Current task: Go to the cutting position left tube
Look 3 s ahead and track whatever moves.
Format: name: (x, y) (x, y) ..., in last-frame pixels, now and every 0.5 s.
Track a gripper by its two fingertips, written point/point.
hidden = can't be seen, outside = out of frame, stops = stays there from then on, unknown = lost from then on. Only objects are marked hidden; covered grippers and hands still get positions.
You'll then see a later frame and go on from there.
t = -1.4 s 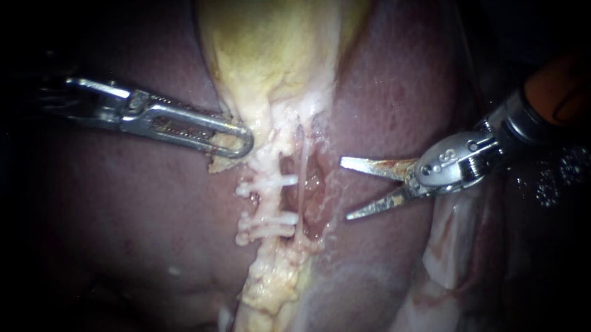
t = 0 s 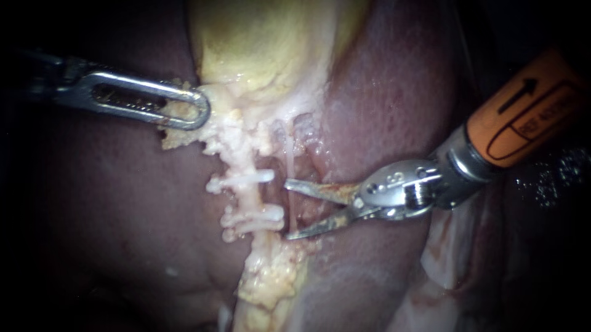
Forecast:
white tube with surgical clips: (248, 193) (249, 193) (249, 194) (248, 196) (243, 196) (236, 206) (232, 214)
right gripper: (285, 184)/(286, 237) (273, 184)/(278, 234) (259, 185)/(267, 235) (233, 191)/(235, 240) (200, 184)/(204, 232) (183, 201)/(189, 252) (177, 217)/(180, 272)

